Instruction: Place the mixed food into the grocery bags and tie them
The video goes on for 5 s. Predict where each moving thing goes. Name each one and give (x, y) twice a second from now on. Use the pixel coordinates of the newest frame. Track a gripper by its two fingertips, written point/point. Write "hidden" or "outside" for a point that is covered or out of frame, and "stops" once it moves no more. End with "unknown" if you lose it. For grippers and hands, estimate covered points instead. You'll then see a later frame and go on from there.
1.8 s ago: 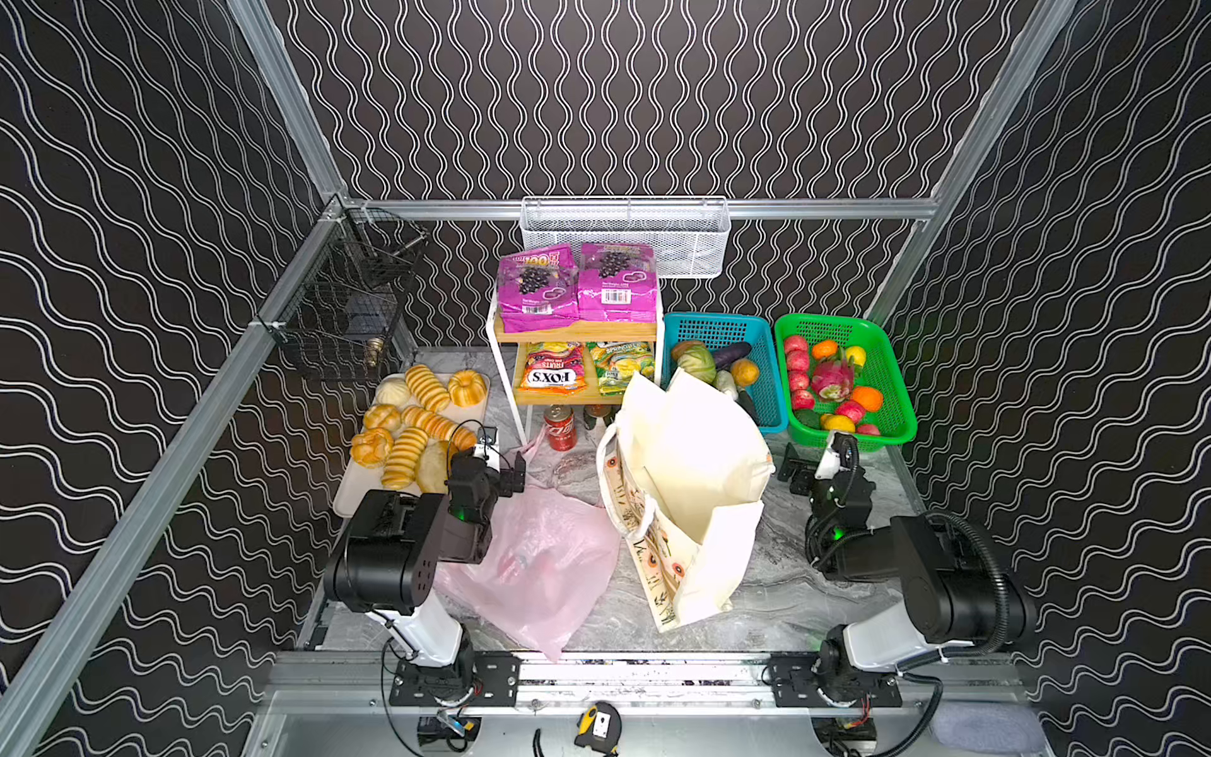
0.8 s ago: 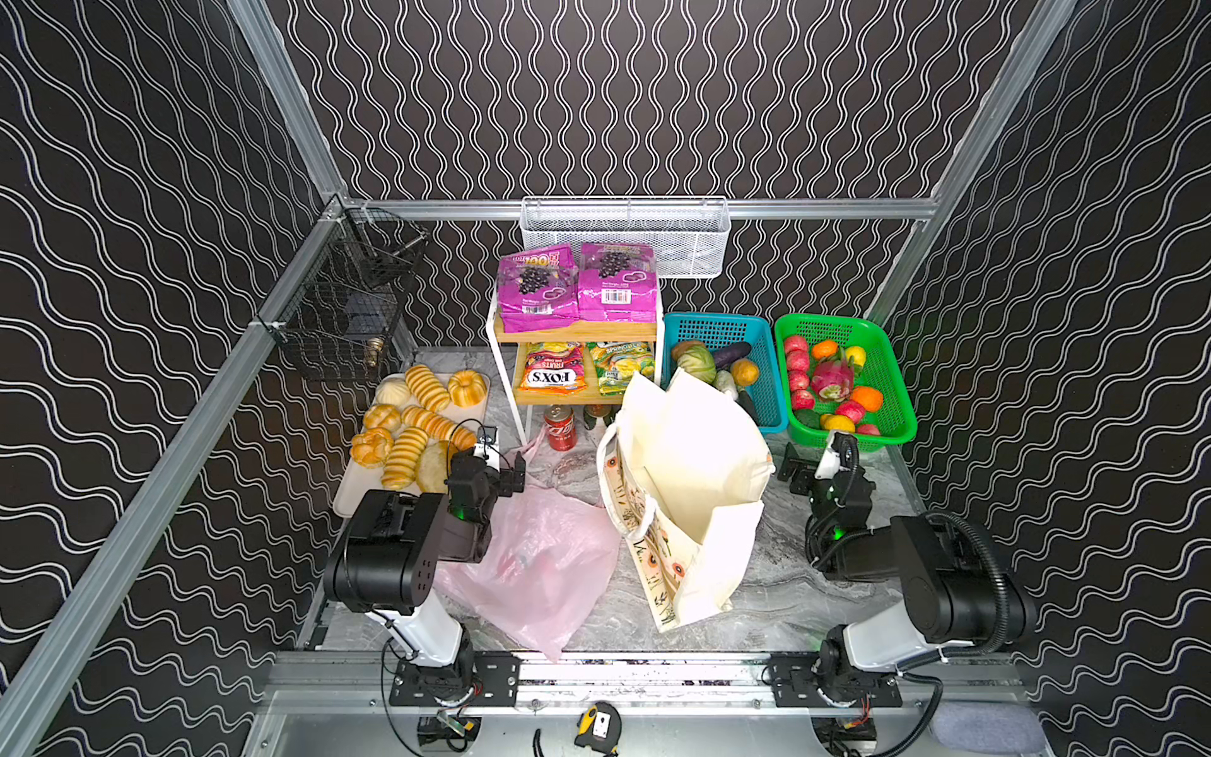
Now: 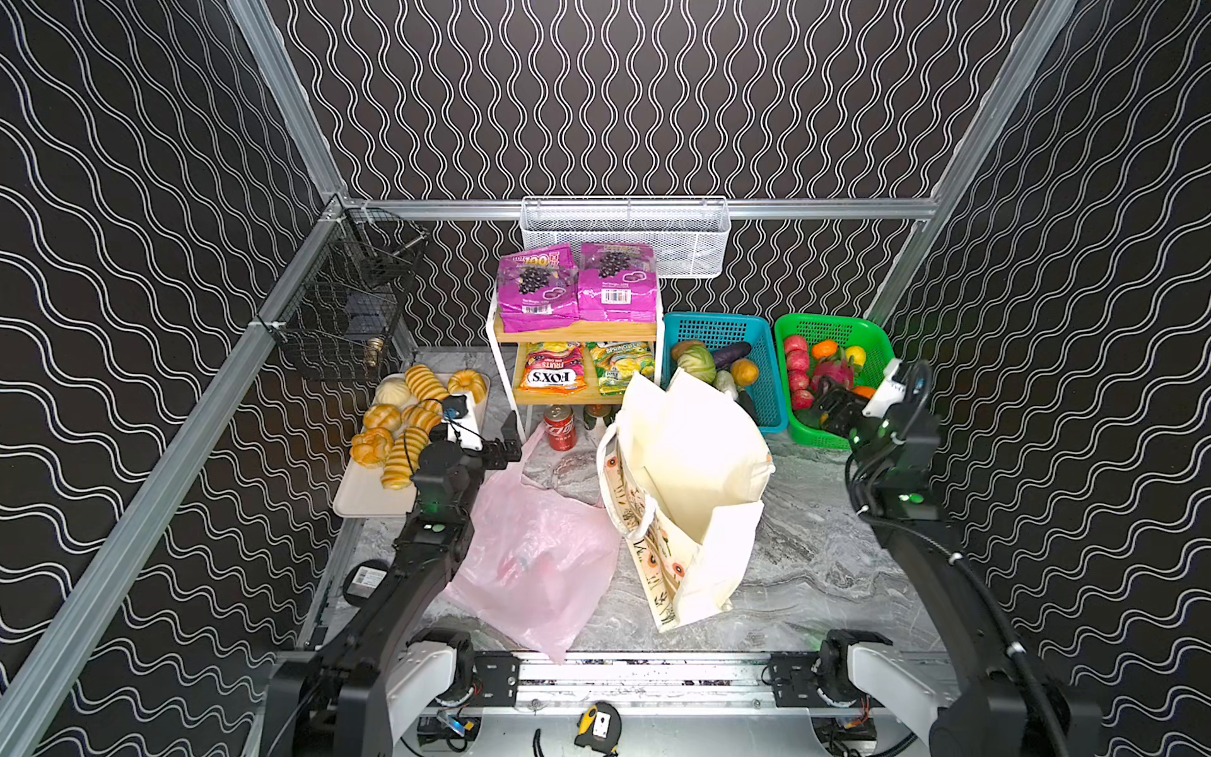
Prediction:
cream tote bag: (683, 498) (682, 497) (686, 497) (707, 500) (714, 503) (725, 505) (736, 506) (747, 507) (744, 503) (732, 497) (728, 497)
pink plastic bag: (532, 558) (532, 558) (537, 558) (557, 555) (553, 558) (550, 560) stops
robot's left gripper: (465, 415)/(513, 413) (514, 428)/(547, 423) (553, 426)/(581, 427) (608, 451)/(644, 461) (564, 543)/(582, 542) (536, 549)/(548, 546) (506, 533)/(531, 526) (625, 439)/(663, 440) (705, 456)/(713, 458) (658, 449)/(659, 450) (617, 431)/(657, 440)
robot's right gripper: (823, 378)/(872, 394) (748, 405)/(768, 411) (738, 421)/(738, 421) (778, 442)/(778, 442) (784, 444)/(784, 444) (815, 444)/(815, 444) (792, 445)/(792, 445) (789, 442)/(796, 444) (792, 458)/(797, 460) (812, 454)/(812, 454) (794, 448)/(794, 448)

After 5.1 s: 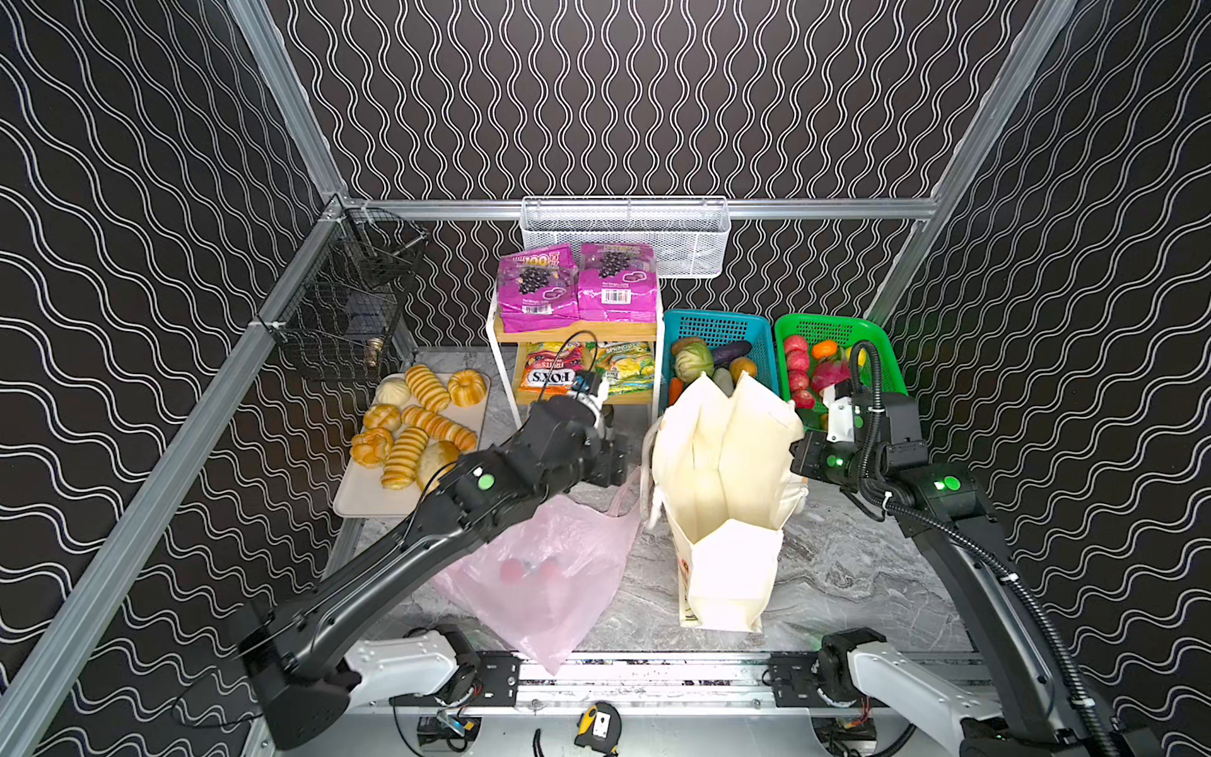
red soda can: hidden (560, 428) (560, 428) (560, 428) (560, 428) (562, 428) (560, 428) (568, 444) (583, 475) (586, 482) (588, 484)
robot's left gripper: (588, 434)/(631, 444) (536, 468)/(579, 475) (543, 438)/(583, 445) (537, 419)/(578, 424) (537, 419)/(577, 424) (540, 414)/(578, 418) (547, 411)/(574, 415) (555, 428)/(582, 433) (575, 457)/(607, 469) (568, 455)/(607, 472) (566, 458)/(605, 478)

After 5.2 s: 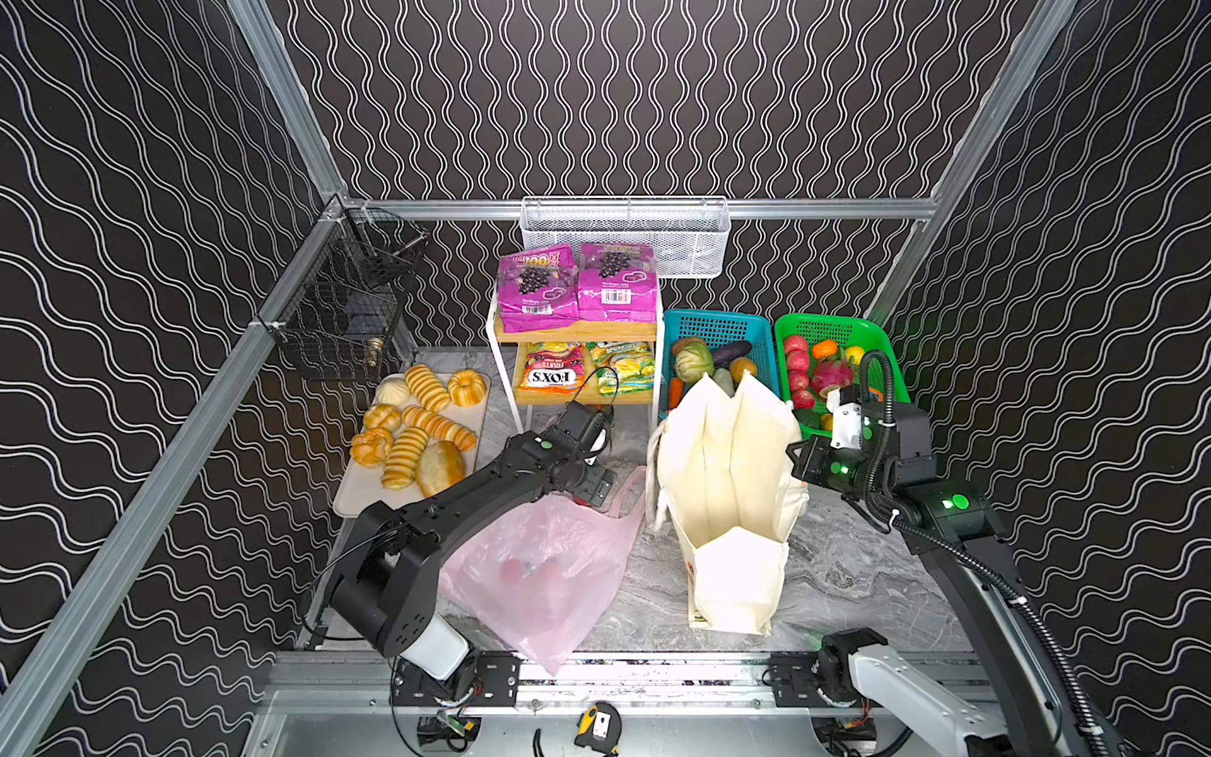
red soda can: (588, 484) (588, 484) (587, 484) (594, 478) (632, 444) (720, 454) (730, 470) (723, 483) (723, 492) stops
robot's left gripper: (565, 465)/(603, 486) (572, 462)/(608, 482) (569, 465)/(602, 484) (575, 468)/(597, 480) (598, 419)/(626, 437) (707, 424)/(733, 452) (716, 443)/(740, 469) (716, 457)/(742, 478) (713, 472)/(742, 488) stops

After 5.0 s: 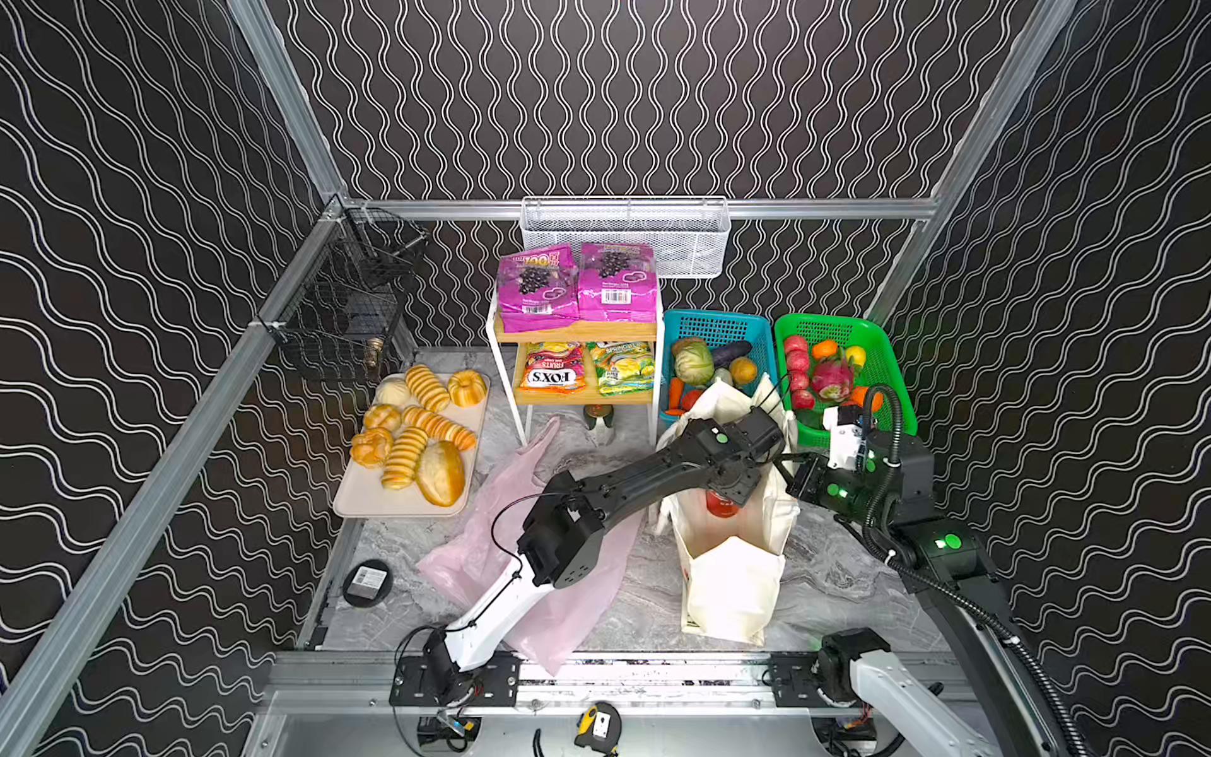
robot's left gripper: (716, 474)/(743, 490) (723, 451)/(761, 473) (712, 444)/(755, 469) (718, 431)/(760, 456) (641, 382)/(686, 399) (586, 416)/(613, 408) (591, 397)/(610, 387) (599, 393)/(611, 385) (603, 388)/(612, 382) (606, 387)/(606, 387) (606, 393)/(606, 393)

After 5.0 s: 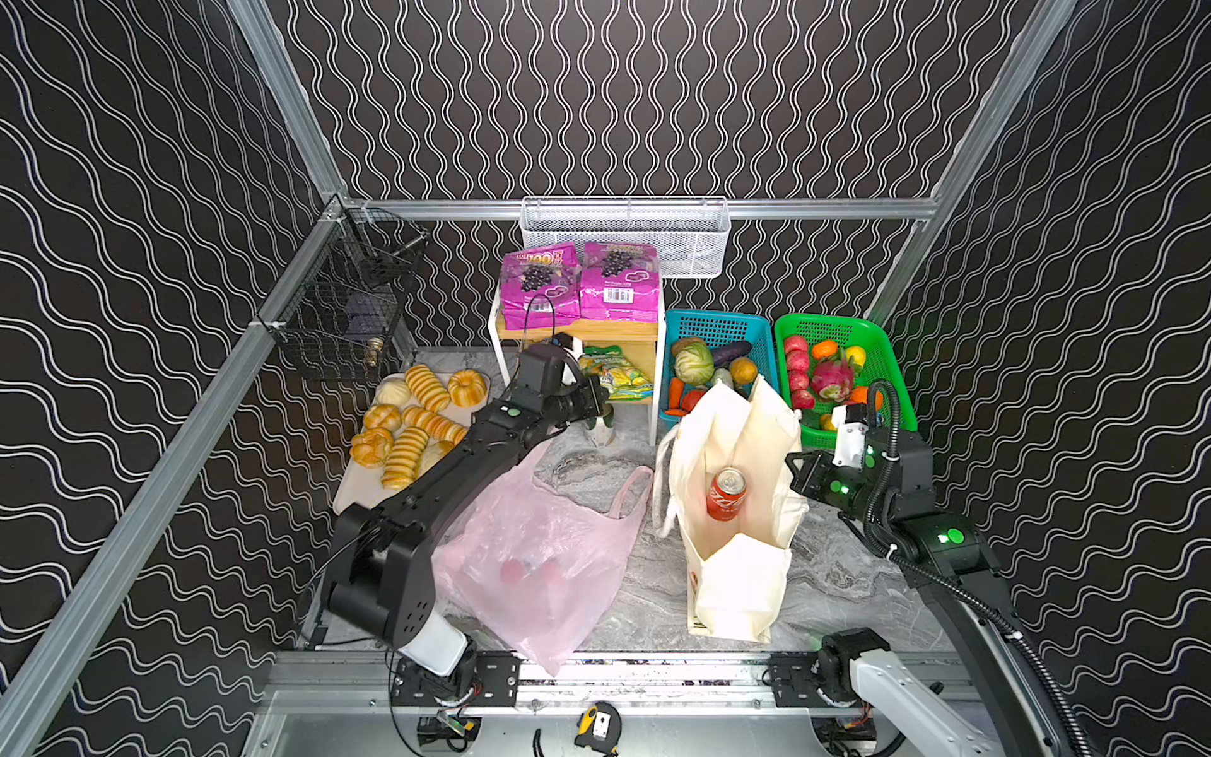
green-yellow candy packet: (615, 373) (617, 397) (669, 436) (722, 470) (720, 501) (706, 507) hidden hidden (706, 528) stops
robot's left gripper: (607, 391)/(607, 391) (610, 391)/(610, 391) (654, 399)/(654, 399) (745, 442)/(745, 442) (722, 474)/(722, 474) (724, 522)/(724, 523) (732, 506)/(739, 551) (648, 376)/(685, 411) (556, 295)/(598, 289) (560, 275)/(597, 266) (571, 281)/(596, 277)

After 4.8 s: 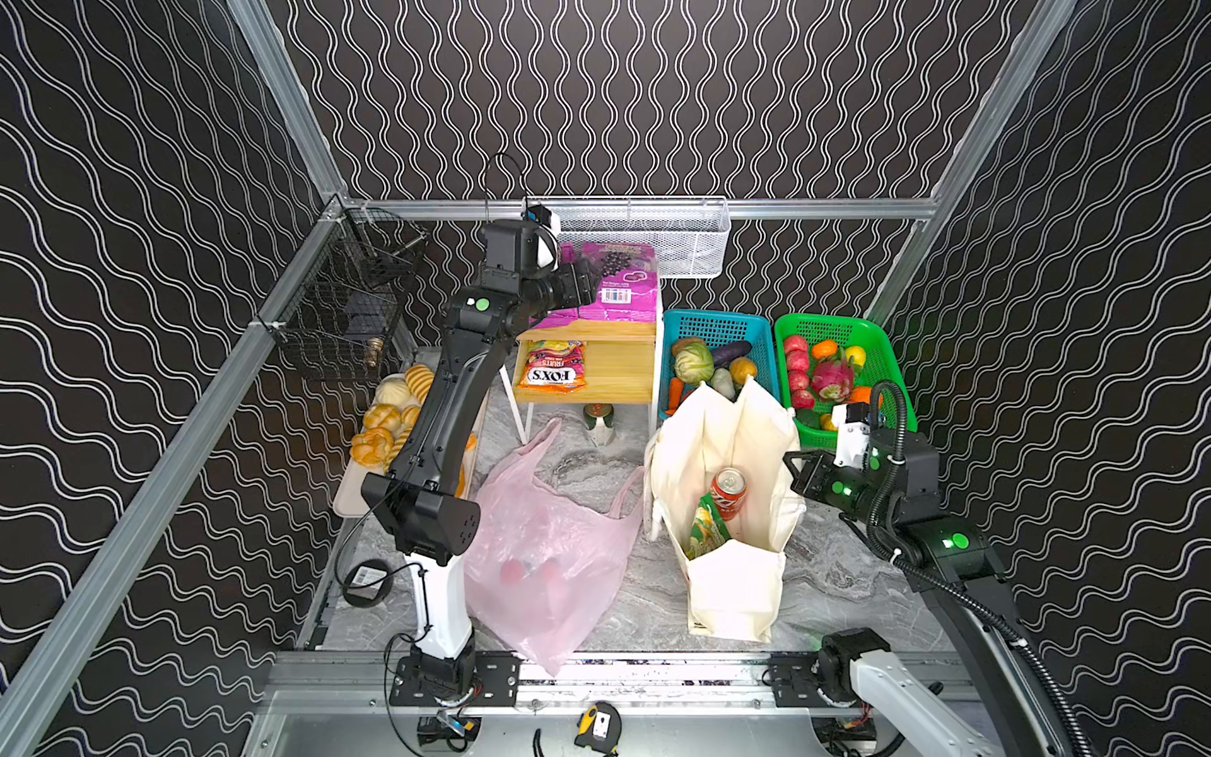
purple grape snack bag: (617, 282) (619, 282) (619, 285) (619, 288) (642, 305) (693, 337) (718, 448) (720, 506) (724, 514) (727, 522) (729, 524)
robot's left gripper: (564, 281)/(597, 275) (577, 280)/(602, 277) (594, 280)/(597, 279) (599, 277)/(599, 277) (607, 254)/(607, 254) (677, 308)/(678, 308) (733, 425)/(733, 425) (734, 502)/(734, 502) (748, 514)/(765, 530) (649, 434)/(689, 456) (627, 481)/(653, 487)

